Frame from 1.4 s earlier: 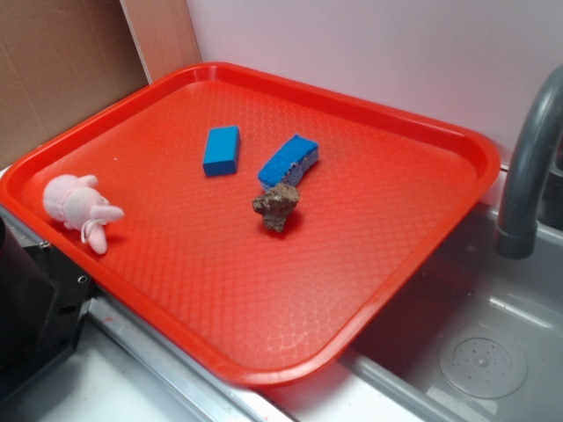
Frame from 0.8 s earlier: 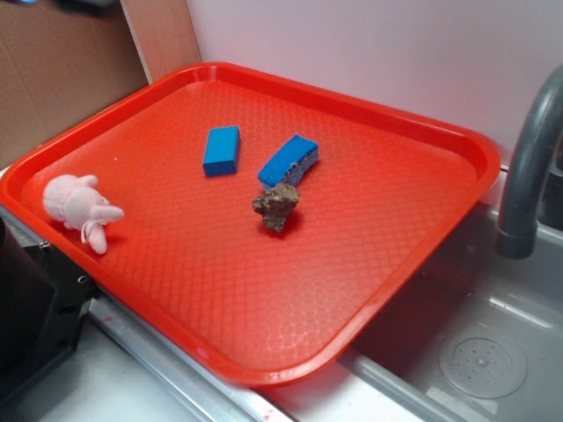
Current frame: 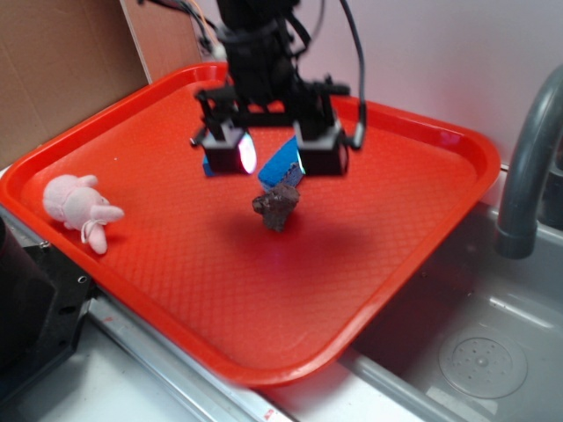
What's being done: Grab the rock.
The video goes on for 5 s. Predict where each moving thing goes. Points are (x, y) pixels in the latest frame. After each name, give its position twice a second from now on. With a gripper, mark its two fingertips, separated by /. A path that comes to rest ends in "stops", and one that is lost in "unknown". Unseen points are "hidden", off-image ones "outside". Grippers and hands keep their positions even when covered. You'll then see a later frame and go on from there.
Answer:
brown rock: (276, 207) hidden hidden hidden hidden (270, 214) (295, 217) (248, 222) (233, 227) stops
robot's right gripper: (252, 175)/(326, 174) (260, 267)/(328, 277) (227, 280)/(276, 295) (215, 276)/(288, 299) (191, 213)/(266, 230) (233, 210)/(301, 230) (272, 236)/(331, 257) (247, 233)/(300, 253) (106, 122)/(127, 128) (139, 119)/(161, 129) (223, 200)/(261, 240)

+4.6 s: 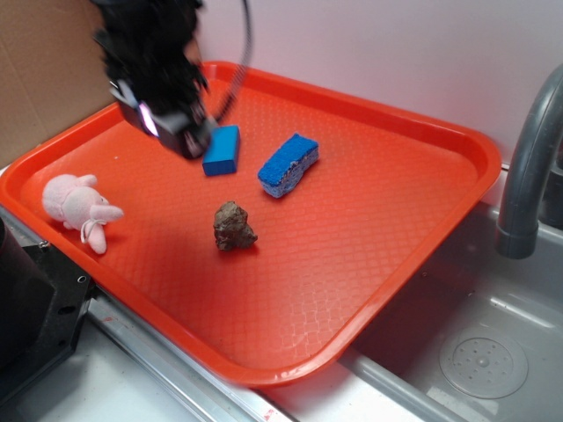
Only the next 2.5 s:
brown rock: (233, 227) (233, 227) (233, 227) hidden hidden (106, 48)
robot's right gripper: (161, 135)/(187, 151) (226, 208)/(266, 253) (217, 207)/(256, 249) (224, 221)/(256, 255) (184, 169)/(221, 193) (93, 53)/(140, 59)

